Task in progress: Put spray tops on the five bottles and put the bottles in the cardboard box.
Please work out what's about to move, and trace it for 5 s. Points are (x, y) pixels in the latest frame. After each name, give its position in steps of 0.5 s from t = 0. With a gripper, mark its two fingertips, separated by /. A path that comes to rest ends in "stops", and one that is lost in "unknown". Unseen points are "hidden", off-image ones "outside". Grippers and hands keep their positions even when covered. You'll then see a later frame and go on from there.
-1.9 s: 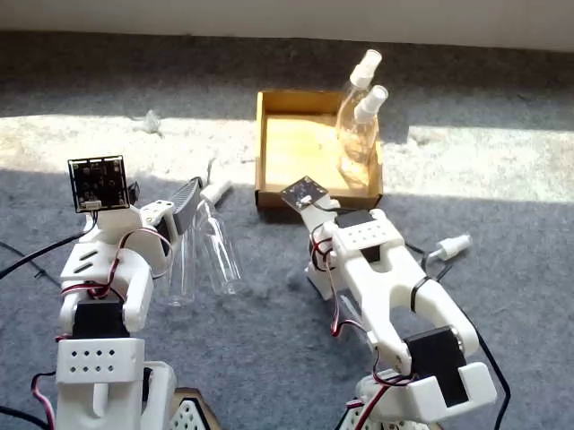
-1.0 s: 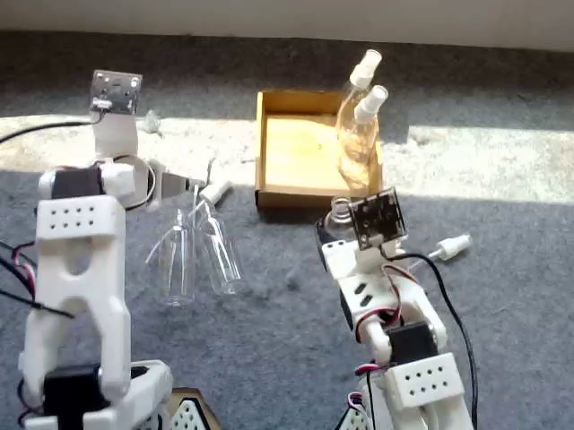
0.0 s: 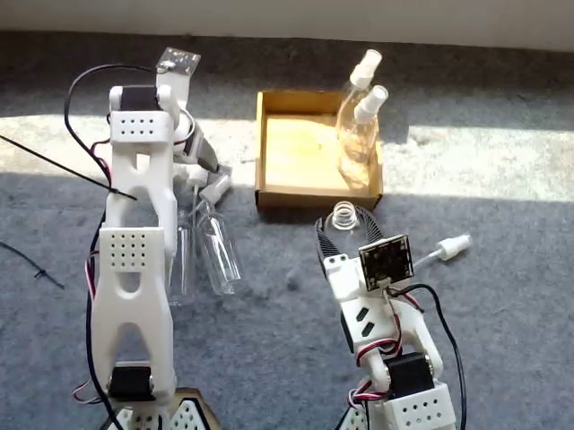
clear plastic bottle: (344, 237) (327, 244) (310, 251) (292, 258) (292, 258) (292, 258) (294, 258) (301, 256) (309, 254) stops
white spray top: (196, 184) (215, 161) (234, 138) (252, 116) (263, 123) (274, 130) (273, 139) (298, 192) (310, 207) (311, 212) (312, 213)
left gripper: (173, 164)/(218, 171) (194, 142)/(239, 150) (214, 121)/(260, 130) (235, 99)/(282, 109) (246, 108)/(290, 116) (257, 116)/(299, 124) (258, 127)/(298, 135) (286, 187)/(317, 197) (291, 200)/(325, 218) (275, 161)/(323, 187) (259, 155)/(310, 181)
right gripper: (319, 219)/(357, 206) (301, 227)/(336, 211) (282, 236)/(316, 216) (264, 245)/(295, 221) (264, 245)/(295, 221) (264, 245)/(295, 221) (266, 244)/(298, 221) (277, 241)/(314, 218) (286, 235)/(325, 216) stops

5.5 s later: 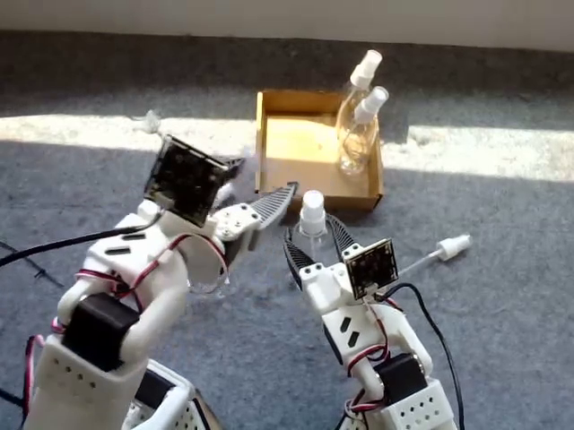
clear plastic bottle: (311, 252) (377, 214) (368, 155) (360, 163) (362, 163) (365, 165) (365, 165) (370, 166) stops
white spray top: (312, 213) (391, 177) (381, 115) (369, 123) (370, 125) (376, 126) (376, 126) (384, 125) (384, 125) (384, 125) (391, 132)
left gripper: (245, 159)/(296, 184) (205, 201)/(252, 216) (207, 213)/(252, 228) stops
right gripper: (287, 232)/(327, 214) (360, 168)/(412, 174) (349, 122)/(394, 120) (341, 132)/(380, 128) (344, 133)/(381, 130) (350, 134)/(387, 133) (350, 134)/(387, 133) (353, 133)/(395, 131) (353, 133)/(396, 130) (353, 133)/(396, 130) (356, 133)/(408, 130)

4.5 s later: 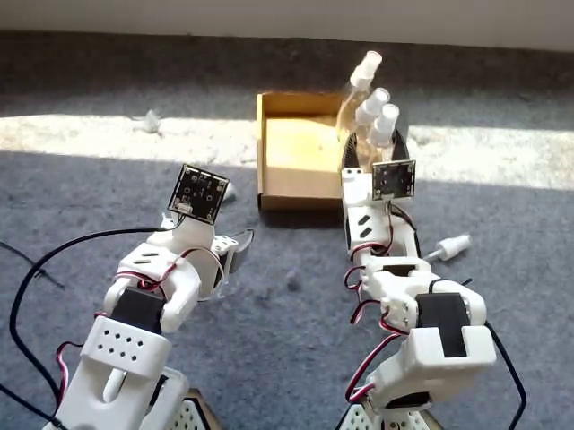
clear plastic bottle: (369, 166) (369, 169) (364, 173) (358, 176) hidden hidden hidden hidden (354, 176) stops
white spray top: (384, 125) (391, 132) (384, 141) (367, 146) hidden hidden hidden hidden (363, 146) stops
clear plastic bottle: (213, 254) (213, 254) (213, 254) (213, 254) (213, 254) (213, 254) (213, 254) (213, 254) (213, 254) (330, 277) (448, 301)
left gripper: (207, 215)/(252, 230) (207, 215)/(252, 230) (207, 215)/(252, 230) (203, 214)/(248, 228) (193, 213)/(237, 223) (182, 212)/(226, 218) outside outside outside outside outside
right gripper: (353, 133)/(396, 130) (356, 133)/(408, 130) (354, 131)/(413, 125) (343, 124)/(403, 114) (327, 116)/(390, 106) (311, 107)/(377, 98) (277, 149)/(336, 138) (238, 204)/(288, 190) (199, 258)/(240, 242) (317, 270)/(356, 268) (434, 281)/(471, 295)

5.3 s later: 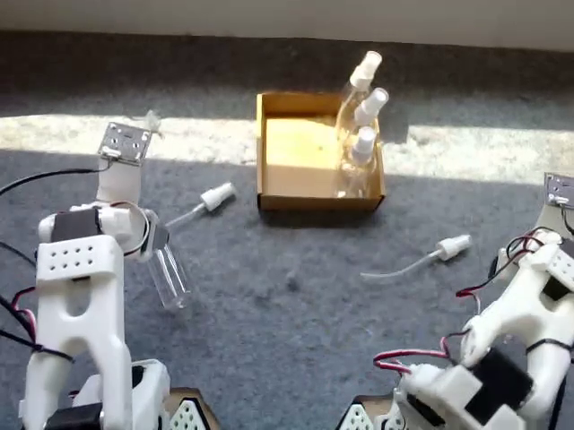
clear plastic bottle: (518, 315) hidden hidden (535, 290) (535, 287) (535, 287) (535, 286) (538, 278) (544, 267) hidden hidden
left gripper: (123, 235)/(167, 236) (133, 244)/(174, 246) (139, 250)/(178, 252) (140, 251)/(179, 252) (141, 252)/(180, 254) (141, 252)/(180, 254) (141, 252)/(180, 254) (141, 252)/(180, 254) (138, 244)/(179, 247) (145, 214)/(186, 222) (173, 167)/(211, 185)
right gripper: (505, 288)/(540, 311) (514, 285)/(547, 307) (518, 278)/(549, 302) (516, 267)/(548, 290) (517, 259)/(549, 282) (513, 259)/(545, 282) (513, 259)/(545, 282) (521, 252)/(552, 275) (530, 231)/(561, 252) (511, 221)/(543, 238) (467, 236)/(499, 245)

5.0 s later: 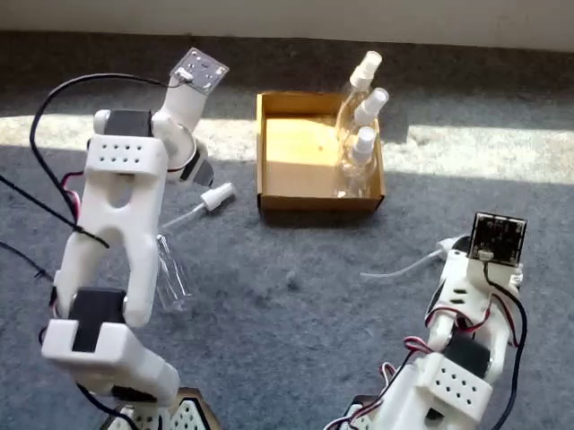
clear plastic bottle: hidden hidden hidden (376, 261) (333, 254) (315, 250) (289, 262) (289, 265) (292, 265) stops
white spray top: (209, 202) (209, 202) hidden hidden (174, 92) (178, 118) (206, 160) (284, 139) (288, 140) stops
clear plastic bottle: (169, 269) (169, 269) (171, 269) (163, 273) (129, 286) (132, 285) hidden hidden hidden hidden hidden
left gripper: (173, 167)/(211, 185) (192, 185)/(220, 205) (200, 188)/(220, 204) (196, 170)/(214, 181) (160, 88)/(189, 93) (167, 98)/(205, 107) (190, 139)/(235, 144) (275, 118)/(311, 130) (279, 120)/(316, 131) (283, 121)/(320, 132) (281, 124)/(317, 134)
right gripper: (467, 236)/(499, 245) (451, 240)/(481, 247) (404, 244)/(434, 244) (356, 245)/(385, 237) (307, 237)/(334, 221) (288, 235)/(318, 222) (261, 246)/(283, 227) (262, 252)/(284, 230) (265, 251)/(288, 230) stops

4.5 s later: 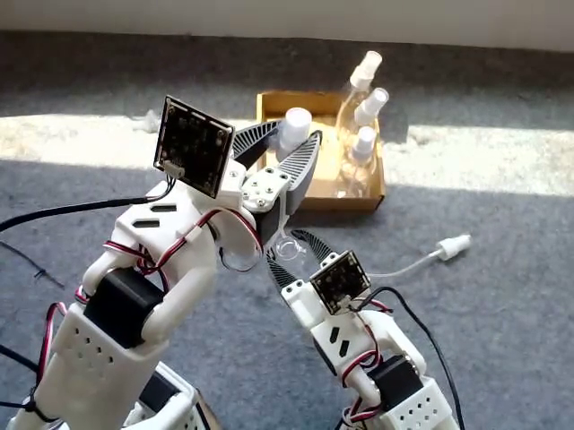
clear plastic bottle: (294, 264) (294, 264) (295, 264) (304, 263) (317, 261) (319, 262) (319, 262) (318, 262) (336, 245) (315, 218) (282, 189)
white spray top: (292, 142) (290, 144) (294, 151) (308, 183) (310, 212) (315, 222) (315, 223) (311, 223) (323, 206) (306, 158) (281, 104)
left gripper: (283, 121)/(320, 132) (281, 124)/(317, 134) (285, 135)/(319, 144) (299, 171)/(330, 182) (302, 198)/(331, 211) (302, 196)/(340, 216) (283, 182)/(324, 202) (273, 178)/(313, 197) (238, 161)/(282, 175) (240, 185)/(288, 209) (254, 220)/(304, 258)
right gripper: (269, 250)/(292, 230) (269, 250)/(292, 230) (269, 250)/(293, 230) (279, 246)/(307, 227) (295, 239)/(327, 222) (297, 239)/(328, 222) (295, 238)/(325, 222) (294, 238)/(322, 224) (308, 212)/(336, 201) (288, 172)/(318, 166) (258, 131)/(291, 130)

